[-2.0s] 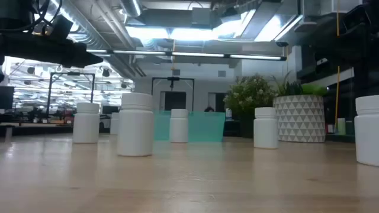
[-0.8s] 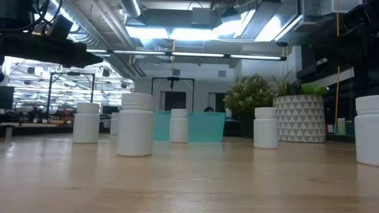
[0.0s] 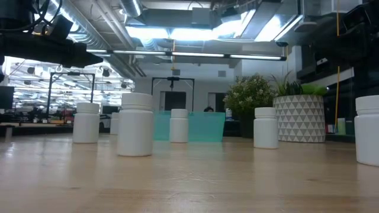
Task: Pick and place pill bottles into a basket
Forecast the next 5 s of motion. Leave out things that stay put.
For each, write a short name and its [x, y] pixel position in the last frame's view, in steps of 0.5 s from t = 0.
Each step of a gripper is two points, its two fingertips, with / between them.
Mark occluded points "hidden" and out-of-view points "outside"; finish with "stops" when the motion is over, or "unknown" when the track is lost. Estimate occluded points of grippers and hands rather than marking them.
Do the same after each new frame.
robot's left gripper: [102, 61]/[102, 61] [102, 61]/[102, 61] [102, 61]/[102, 61] [102, 61]/[102, 61] [102, 61]/[102, 61] [102, 61]/[102, 61] [102, 61]/[102, 61] [102, 61]/[102, 61] [105, 61]/[105, 61] [109, 55]/[109, 55] [108, 48]/[108, 48]

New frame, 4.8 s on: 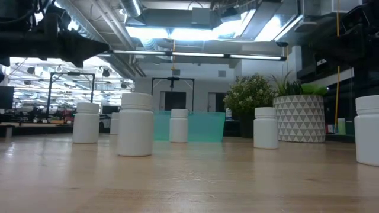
robot's left gripper: [108, 48]/[108, 48] [108, 48]/[108, 48] [108, 48]/[108, 48] [108, 48]/[108, 48] [107, 63]/[107, 63] [107, 65]/[107, 65] [107, 65]/[107, 65] [108, 66]/[107, 64] [109, 66]/[106, 61] [104, 75]/[110, 70] [108, 81]/[118, 79]
robot's right gripper: [312, 51]/[312, 51] [312, 51]/[312, 51] [312, 51]/[312, 51] [312, 51]/[312, 51] [312, 51]/[312, 51] [312, 46]/[311, 47] [305, 53]/[304, 54] [302, 53]/[302, 54] stops

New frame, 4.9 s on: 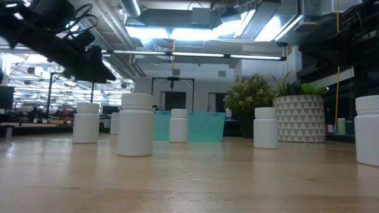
robot's left gripper: [107, 82]/[116, 80] [112, 85]/[122, 85] [107, 99]/[118, 100] [112, 103]/[123, 104] [111, 110]/[122, 112] [115, 113]/[126, 114] [112, 114]/[124, 115] [113, 114]/[124, 115] [113, 114]/[124, 115] stops

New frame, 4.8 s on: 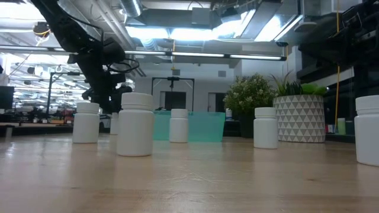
white pill bottle: [118, 121] [123, 109] [127, 97] [132, 85] [147, 102] hidden hidden hidden hidden hidden hidden
robot's left gripper: [114, 115]/[122, 115] [116, 114]/[121, 115] [117, 98]/[122, 99] [129, 78]/[132, 77] [145, 94]/[149, 94] [149, 105]/[152, 105] [147, 111]/[151, 112] [146, 111]/[151, 113] [146, 111]/[151, 113] [147, 111]/[152, 113] [151, 102]/[156, 103]

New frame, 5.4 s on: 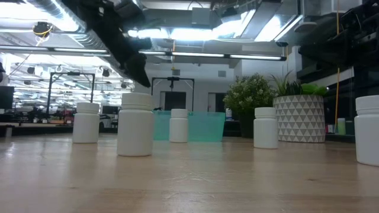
robot's left gripper: [145, 84]/[148, 85] [137, 79]/[137, 78] [125, 69]/[125, 69] [120, 55]/[120, 55] [120, 55]/[120, 55] [120, 55]/[120, 55] [120, 55]/[120, 55] [120, 55]/[120, 55] [124, 59]/[124, 59] stops
robot's right gripper: [300, 54]/[300, 55] [300, 55]/[300, 55] [300, 55]/[300, 55] [300, 54]/[300, 54] [299, 55]/[299, 55] [288, 61]/[288, 61] [274, 60]/[274, 60] [278, 80]/[278, 80] [275, 75]/[275, 76] [281, 87]/[278, 88] [281, 83]/[272, 88]

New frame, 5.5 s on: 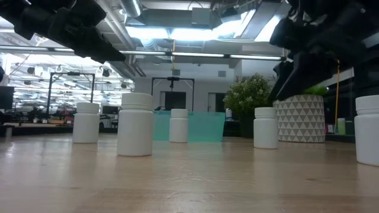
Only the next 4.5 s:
white pill bottle: [266, 128] [264, 128] [263, 128] [261, 128] [251, 112] [223, 77] [192, 72] [176, 89] [169, 104] [166, 114]
robot's right gripper: [278, 106]/[268, 107] [268, 117]/[260, 116] [262, 124]/[255, 122] [261, 123]/[255, 121] [253, 109]/[248, 110] [225, 65]/[220, 68] [192, 67]/[190, 68] [169, 85]/[169, 85] [168, 100]/[169, 99] [167, 108]/[169, 107]

